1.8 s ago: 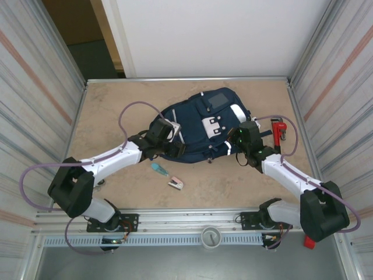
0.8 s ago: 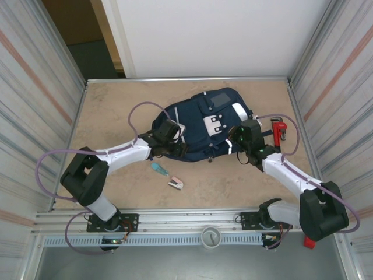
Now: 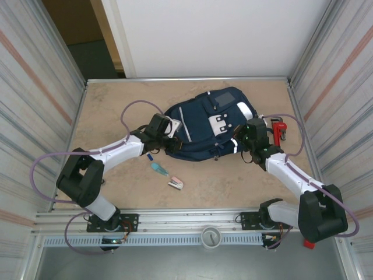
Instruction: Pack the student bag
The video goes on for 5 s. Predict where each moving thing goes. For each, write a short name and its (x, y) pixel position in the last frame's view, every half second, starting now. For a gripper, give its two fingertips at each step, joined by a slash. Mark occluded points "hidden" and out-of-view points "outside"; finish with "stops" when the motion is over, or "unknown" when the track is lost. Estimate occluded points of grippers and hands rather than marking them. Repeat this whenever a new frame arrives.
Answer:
navy blue backpack: (210, 125) (209, 123) (208, 121) (207, 120) (205, 119) (204, 119) (202, 122) (201, 125) (200, 123) (189, 122) (187, 122)
left gripper: (182, 142)/(179, 151) (183, 142)/(180, 151) (184, 142)/(181, 151) (186, 141)/(183, 150) (189, 140)/(186, 149) (192, 139)/(187, 148) (191, 140)/(186, 149) (195, 144)/(191, 153) (187, 143)/(182, 152) (199, 146)/(194, 156) (199, 144)/(194, 153)
right gripper: (240, 125)/(234, 132) (239, 120)/(234, 127) (238, 114)/(234, 121) (233, 118)/(230, 125) (225, 128)/(222, 135) (221, 133)/(218, 140) (233, 120)/(230, 128) (214, 142)/(212, 150) (229, 133)/(226, 140) (223, 131)/(220, 140) (219, 134)/(216, 143)

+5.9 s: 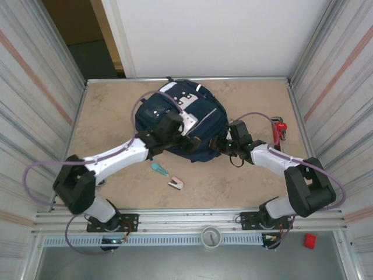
small pink stapler: (175, 183) (175, 183) (175, 183) (175, 183) hidden (200, 150) (202, 127) (186, 117) (183, 118) stops
left gripper: (200, 141)/(194, 149) (198, 132)/(193, 140) (195, 123)/(191, 130) (194, 115)/(190, 122) (195, 115)/(191, 121) (194, 114)/(191, 120) (192, 108)/(190, 115) (191, 101)/(188, 107) (191, 101)/(188, 107) (191, 102)/(189, 108) (192, 104)/(189, 110)
right gripper: (212, 139)/(209, 147) (202, 150)/(203, 159) (193, 162)/(197, 171) (183, 173)/(189, 182) (168, 184)/(177, 190) (193, 142)/(195, 152) (201, 116)/(199, 124) (191, 111)/(187, 120) (176, 147)/(178, 156) (155, 171)/(162, 178) (167, 159)/(173, 167)

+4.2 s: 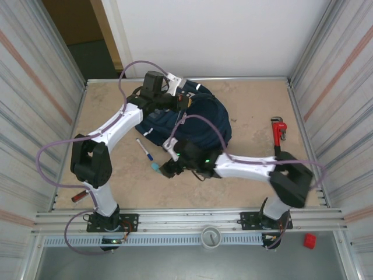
teal correction tape: (160, 169) hidden (189, 145) (208, 126) (193, 118) (188, 117) stops
white marker with blue cap: (145, 149) (145, 149) (145, 149) (145, 149) (145, 149) (145, 149) (145, 149) (145, 149) (145, 149) (151, 147) (181, 133)
left gripper: (191, 101)/(188, 107) (192, 102)/(189, 108) (192, 105)/(189, 111) stops
right gripper: (161, 169)/(168, 177) (151, 173)/(159, 178) (178, 150)/(182, 159) (206, 116)/(204, 124) (204, 106)/(200, 114) (175, 138)/(177, 146) (148, 170)/(155, 179) (145, 165)/(151, 173) (140, 159)/(147, 167) (148, 148)/(153, 156) (180, 133)/(181, 141)

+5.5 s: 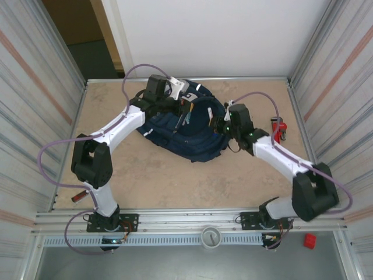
navy blue backpack: (186, 120) (185, 120) (185, 120) (185, 120) (184, 120) (184, 120) (177, 125) (176, 129) stops
left gripper: (193, 105)/(190, 111) (200, 118)/(197, 125) (207, 130)/(203, 138) (202, 131)/(198, 139) (193, 128)/(190, 136) (184, 125)/(182, 134) (184, 134)/(182, 142) (183, 137)/(182, 145) (182, 137)/(181, 145) (182, 137)/(181, 145) (184, 139)/(183, 147)
right gripper: (212, 118)/(209, 127) (221, 122)/(218, 130) (230, 125)/(226, 134) (227, 124)/(224, 133) (221, 123)/(218, 131) (215, 121)/(213, 129) (211, 122)/(210, 130) (197, 140)/(198, 149) (187, 149)/(188, 158) (186, 148)/(187, 156) (191, 146)/(192, 155)

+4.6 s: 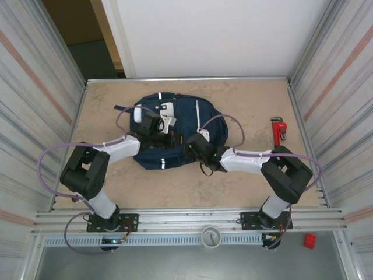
left gripper: (182, 137)/(181, 145) (185, 140)/(183, 148) (188, 143)/(185, 150) (191, 144)/(188, 152) (192, 142)/(189, 151) (190, 138)/(187, 146) (189, 140)/(186, 147) (196, 143)/(193, 151) (200, 144)/(197, 152) (191, 143)/(188, 149) (186, 145)/(184, 154)
right gripper: (185, 148)/(186, 156) (192, 146)/(194, 154) (199, 144)/(201, 153) (205, 143)/(206, 152) (205, 143)/(206, 151) (208, 139)/(209, 148) (208, 140)/(209, 148) (207, 141)/(208, 150) (207, 143)/(209, 151) (207, 138)/(209, 147) (203, 137)/(205, 146)

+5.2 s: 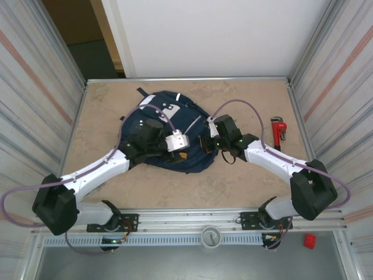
navy blue backpack: (168, 132) (167, 132) (167, 132) (167, 132) (168, 133) (169, 133) (170, 135) (170, 138) (171, 139) (172, 141) (173, 142)
left gripper: (187, 146)/(185, 157) (191, 145)/(189, 152) (192, 145)/(189, 150) (191, 145)/(188, 150) (190, 145)/(187, 151) (190, 146)/(187, 152) (190, 146)/(187, 151) (190, 146)/(188, 151) (192, 145)/(190, 151) (195, 144)/(195, 152) (198, 143)/(198, 153)
right gripper: (200, 139)/(202, 148) (202, 141)/(203, 149) (200, 142)/(202, 150) (198, 142)/(199, 150) (196, 143)/(197, 150) (194, 143)/(196, 150) (194, 144)/(195, 151) (194, 145)/(196, 152) (200, 141)/(201, 149) (215, 131)/(215, 141) (224, 125)/(223, 136)

